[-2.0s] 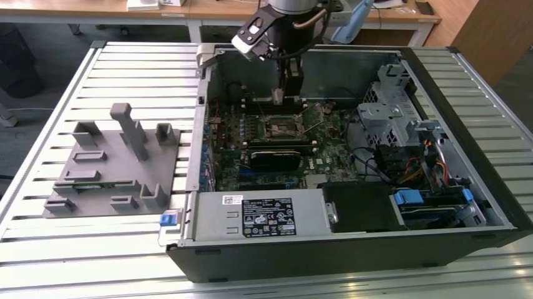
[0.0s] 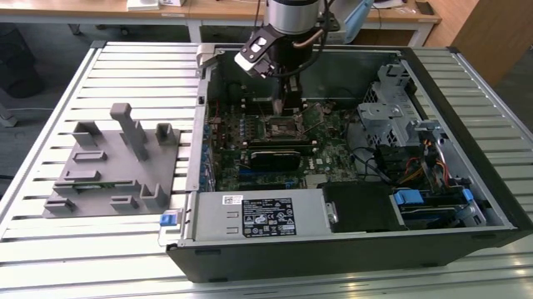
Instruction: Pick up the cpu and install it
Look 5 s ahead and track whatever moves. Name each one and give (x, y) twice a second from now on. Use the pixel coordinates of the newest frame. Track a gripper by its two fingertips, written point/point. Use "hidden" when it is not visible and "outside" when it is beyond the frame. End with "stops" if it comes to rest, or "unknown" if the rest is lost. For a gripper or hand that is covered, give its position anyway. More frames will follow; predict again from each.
silver CPU chip: (284, 106) (284, 109) (284, 112) (284, 114) (284, 117) (284, 119) (284, 121) (283, 122) stops
gripper: (287, 117)/(284, 102) (286, 120)/(284, 105) (286, 123)/(284, 108) (286, 124)/(283, 110) (286, 127)/(283, 112) (285, 129)/(283, 115) (285, 131)/(283, 116) (285, 133)/(282, 118) stops

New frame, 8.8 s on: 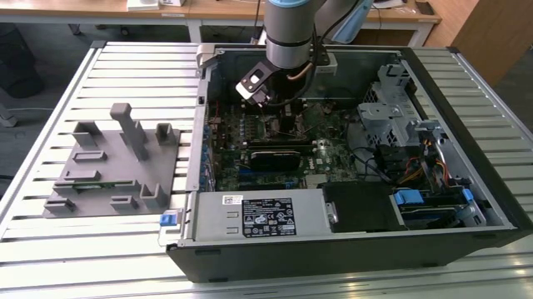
gripper: (283, 136)/(282, 120) (284, 136)/(282, 120) (284, 135)/(282, 118) (284, 132)/(282, 119) (283, 130)/(283, 123) (283, 127)/(283, 125) (283, 125)/(283, 125) (284, 124)/(283, 123) (284, 121)/(284, 121) (284, 118)/(284, 118) (285, 113)/(285, 112)

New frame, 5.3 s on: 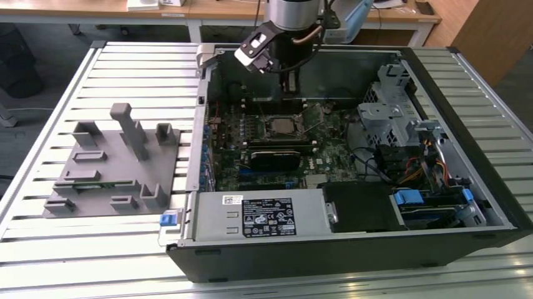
gripper: (286, 108)/(286, 107) (286, 111)/(286, 110) (288, 113)/(288, 113) (297, 113)/(296, 113) (300, 112)/(300, 112) (306, 112)/(306, 112) (312, 111)/(312, 111) (315, 108)/(315, 108) (320, 108)/(320, 107) (323, 108)/(323, 108) (326, 108)/(326, 108)

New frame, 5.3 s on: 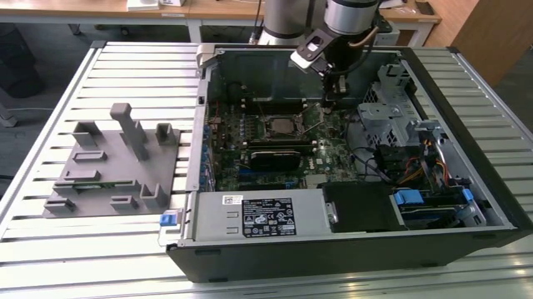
metal CPU socket retention frame: (311, 119) (311, 119) (311, 119) (311, 119) (310, 118) (310, 118) (309, 118) (309, 117) (306, 116) (302, 115) (300, 115)
gripper: (327, 108)/(327, 108) (328, 108)/(328, 108) (329, 108)/(329, 108) (330, 109)/(330, 109) (329, 111)/(329, 111) (329, 112)/(329, 112) (326, 112)/(326, 112) (323, 111)/(323, 110) (320, 110)/(320, 110) (316, 110)/(316, 110) (312, 111)/(312, 111)

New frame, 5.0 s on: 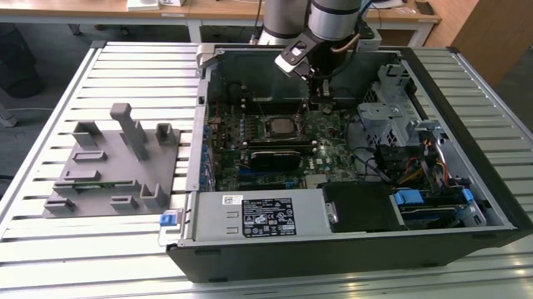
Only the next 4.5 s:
metal CPU socket retention frame: (300, 115) (300, 115) (300, 115) (300, 115) (299, 115) (299, 115) (294, 118) (286, 123) stops
gripper: (312, 111)/(312, 111) (310, 111)/(310, 111) (309, 112)/(309, 112) (308, 113)/(308, 113) (307, 114)/(307, 114) (306, 115)/(306, 115) (304, 116)/(304, 116) (299, 117)/(299, 117) (291, 118)/(291, 117) (284, 118)/(284, 118)

